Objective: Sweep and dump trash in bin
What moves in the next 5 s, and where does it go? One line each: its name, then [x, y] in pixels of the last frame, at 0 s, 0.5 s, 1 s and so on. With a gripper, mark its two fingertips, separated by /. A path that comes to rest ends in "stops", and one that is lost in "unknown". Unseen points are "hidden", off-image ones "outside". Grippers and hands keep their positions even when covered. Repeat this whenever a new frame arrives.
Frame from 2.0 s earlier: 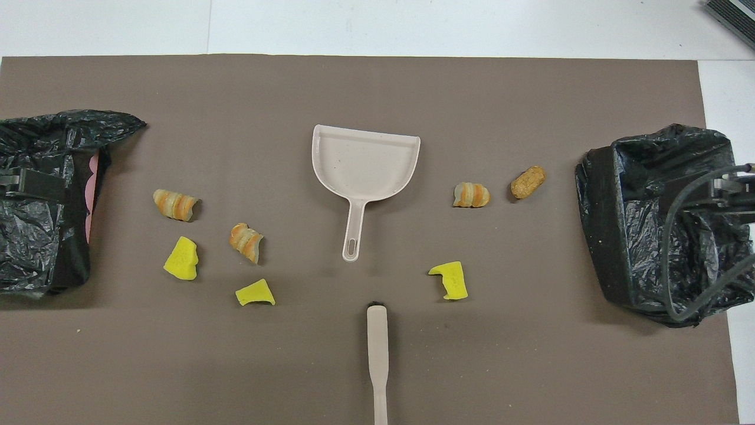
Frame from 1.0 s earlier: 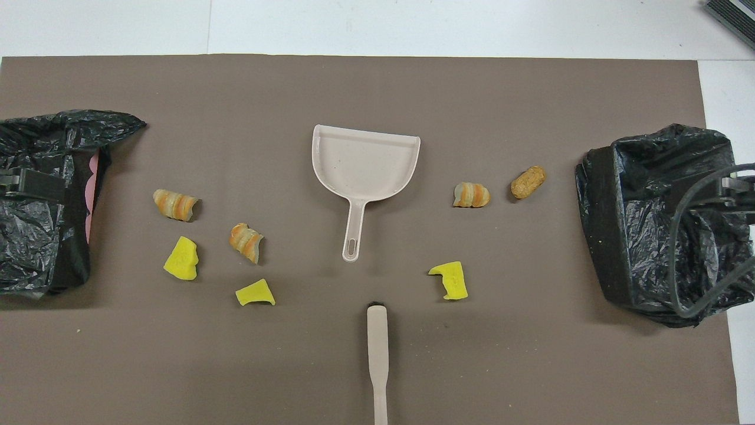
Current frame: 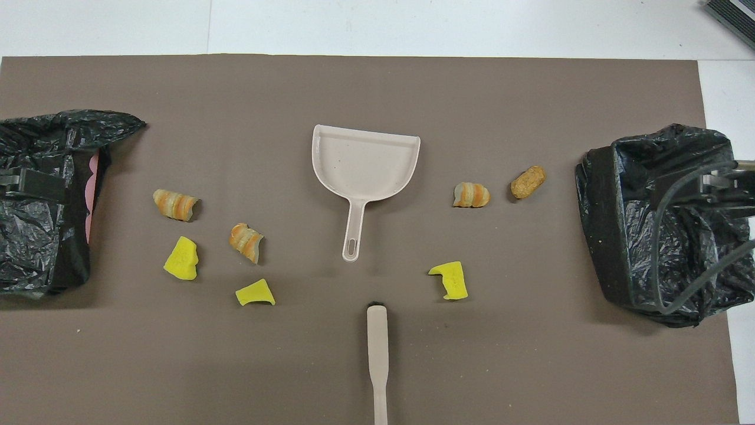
beige dustpan: [365, 177] [365, 177] [365, 177] [365, 177] [365, 177] [365, 177] [367, 172] [378, 142] [383, 141] [388, 160] [389, 173]
robot's left gripper: [61, 196]/outside [61, 196]/outside [61, 196]/outside [61, 196]/outside [87, 199]/[20, 195] [169, 253]/[112, 241] [223, 311]/[175, 293] [261, 334]/[218, 313] [337, 368]/[292, 354] [384, 393]/[340, 386] [383, 398]/[354, 394]
robot's right gripper: [726, 206]/[651, 199] [593, 181]/[530, 175] [469, 197]/[414, 186] [405, 212]/[356, 203] [381, 224]/[337, 218] [371, 232]/[340, 228] [363, 229]/[348, 227] [411, 198]/[396, 203] [457, 175]/[448, 188] [472, 170]/[470, 185] [467, 172]/[467, 187]

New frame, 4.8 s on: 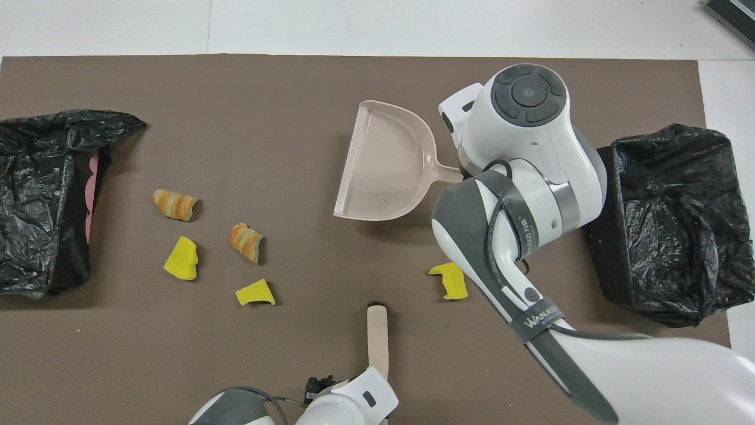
beige dustpan: [393, 163] [384, 186] [374, 209] [370, 215] [374, 218] [375, 218] [372, 220] stops
beige hand brush: [377, 372] [362, 370] [341, 363] [291, 324] [202, 277] [142, 265] [168, 265] [227, 265] [299, 278] [343, 284] [306, 299]
striped croissant piece: [176, 204] [176, 204] [176, 204] [176, 204] [176, 204] [176, 204] [191, 198] [226, 191] [283, 187] stops
striped croissant piece: [245, 242] [245, 242] [245, 242] [245, 242] [245, 242] [245, 242] [251, 241] [277, 241] [343, 241] [370, 224] [375, 218]
yellow sponge chunk: [182, 260] [182, 260] [182, 260] [182, 260] [182, 260] [182, 260] [205, 251] [249, 245] [321, 253] [361, 251] [365, 250]
robot's left gripper: [390, 400]/[346, 394] [375, 398]/[363, 397] [349, 386]/[336, 385] [276, 324]/[263, 324] [192, 284]/[180, 283] [135, 279]/[122, 279] [164, 285]/[152, 287] [235, 276]/[224, 278] [317, 296]/[305, 298] [358, 297]/[346, 298] [305, 308]/[292, 312]
robot's right gripper: [469, 171]/[469, 186] [452, 182]/[452, 197] [438, 190]/[439, 204] [435, 192]/[437, 206] [437, 200]/[438, 215] [437, 203]/[437, 217] [431, 208]/[432, 222] stops

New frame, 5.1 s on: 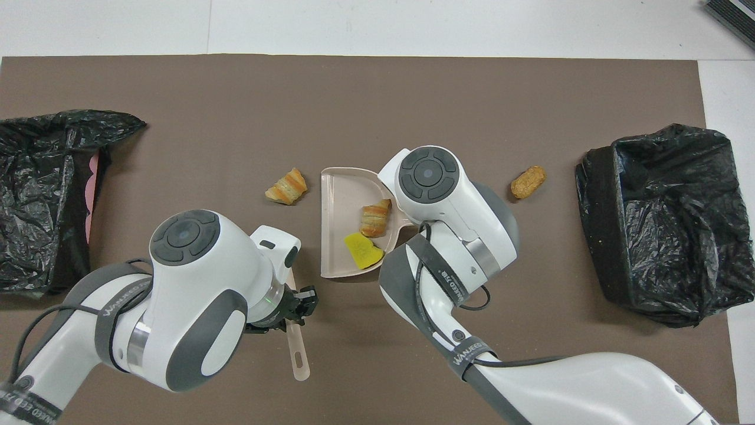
beige hand brush: [287, 305] [260, 345] [269, 316] [289, 264] [254, 235] [245, 223] [279, 233] [323, 262] [306, 258] [279, 248] [291, 249]
striped croissant piece: [287, 187] [287, 187] [287, 187] [287, 187] [287, 187] [289, 182] [318, 186] [363, 203] [366, 201] [362, 196] [361, 195]
small yellow sponge wedge: hidden hidden hidden [291, 216] [270, 204] [262, 195] [307, 210] [350, 236] [339, 229] [319, 216] [321, 216]
robot's left gripper: [298, 320]/[285, 326] [282, 353]/[272, 363] [291, 323]/[281, 331] [307, 274]/[296, 281] [266, 250]/[254, 254] [250, 236]/[238, 238] [278, 245]/[267, 244] [326, 282]/[316, 277] [294, 263]/[282, 261] [282, 264]/[269, 264] [282, 256]/[270, 256]

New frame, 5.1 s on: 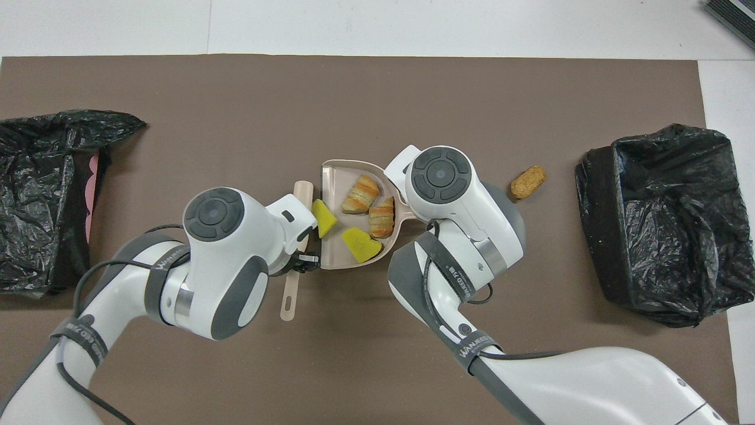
beige dustpan: [369, 215] [376, 210] [379, 200] [441, 166] [565, 193] [694, 227] [729, 231] [725, 222] [723, 225] [737, 229] [713, 204]
beige hand brush: [296, 250] [328, 261] [300, 249] [304, 257] [339, 301] [373, 345] stops
striped croissant piece: [361, 195] [367, 192] [369, 181] [427, 148] [548, 170] [674, 199] [714, 203] [704, 198] [671, 201] [632, 193] hidden
striped croissant piece: [382, 218] [389, 215] [391, 205] [449, 175] [573, 199] [700, 228] [743, 230] [737, 222] [702, 229] [667, 238] [670, 238]
yellow sponge chunk: [361, 246] [372, 242] [374, 232] [431, 203] [557, 230] [687, 263] [732, 265] [724, 256] [692, 266] [667, 277] [668, 276]
small yellow sponge wedge: [323, 217] [347, 222] [347, 211] [403, 177] [527, 201] [655, 233] [696, 239] [686, 230] [651, 234] [640, 236] [638, 235]
robot's left gripper: [298, 264]/[286, 264] [336, 276]/[324, 277] [306, 258]/[295, 261] [312, 269]/[301, 272] [375, 319]/[363, 321] [381, 359]/[369, 360] [385, 352]/[357, 357] [355, 290]/[313, 303] [291, 228]/[249, 232] [210, 187]/[165, 184] [134, 176]/[81, 174]
robot's right gripper: [432, 202]/[432, 216] [439, 198]/[439, 213] [442, 190]/[442, 204] [506, 162]/[505, 177] [636, 177]/[636, 193] outside outside outside outside outside outside

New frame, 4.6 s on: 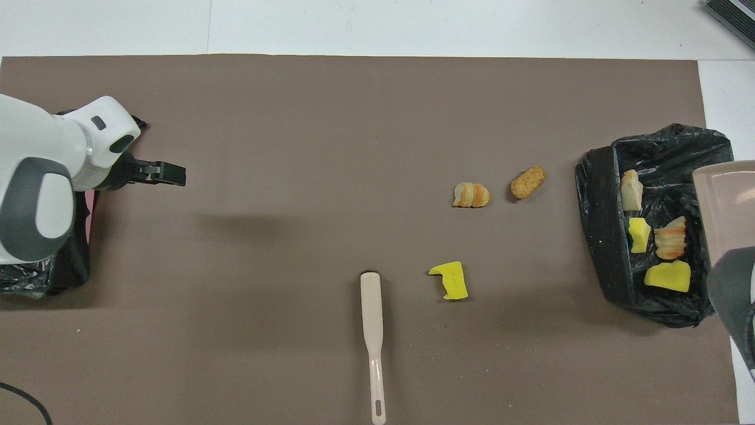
beige dustpan: [748, 227] [700, 195] [651, 163] [551, 106] [448, 100] [388, 139] [369, 157] [365, 157] stops
robot's left gripper: [183, 179]/[137, 177] [121, 178]/[65, 177] [84, 193]/[22, 192] [84, 193]/[22, 193] [82, 200]/[19, 199] [80, 200]/[17, 199] [80, 200]/[17, 199] [80, 200]/[17, 199] [80, 200]/[17, 199] [81, 200]/[18, 199] [147, 193]/[88, 184]
robot's right gripper: outside outside outside/[753, 187] [632, 155]/[615, 170] [494, 159]/[477, 165] [394, 193]/[378, 193] [368, 203]/[353, 202] [374, 198]/[360, 198] [376, 201]/[353, 201] [388, 201]/[347, 201] [417, 265]/[361, 269]

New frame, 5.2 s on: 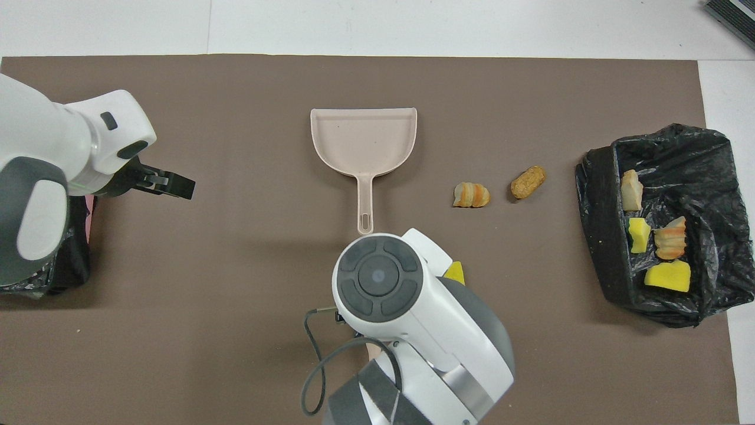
beige dustpan: [363, 159] [363, 159] [363, 159] [363, 159] [363, 159] [363, 159] [349, 150] [329, 140] [309, 136] [311, 174] [334, 208]
beige hand brush: [374, 347] [374, 347] [374, 347] [373, 347] [383, 342] [470, 300] [531, 247] [560, 222] [513, 238] [467, 260] hidden
small striped croissant piece: [471, 195] [471, 195] [471, 195] [471, 195] [471, 195] [471, 195] [471, 195] [471, 195] [454, 195] [426, 190] [426, 190]
brown nugget: [527, 182] [527, 182] [527, 182] [527, 182] [527, 182] [527, 182] [527, 182] [524, 183] [486, 195] [438, 214] [438, 217]
robot's left gripper: [181, 190]/[127, 179] [264, 179]/[219, 169] [344, 189]/[300, 185] [383, 216]/[340, 215] [380, 207]/[337, 205] [372, 204]/[342, 203] [362, 203]/[348, 202] [316, 184]/[301, 182] [266, 182]/[254, 173] [247, 194]/[243, 181] [267, 219]/[266, 204]
robot's right gripper: [418, 306]/[364, 310] [407, 374]/[360, 377] [403, 386]/[362, 387] [381, 386]/[368, 386] [388, 382]/[375, 381] [469, 339]/[455, 337] [550, 268]/[536, 267] [576, 251]/[563, 252] [529, 265]/[516, 266] [477, 288]/[464, 289] [478, 317]/[464, 313]

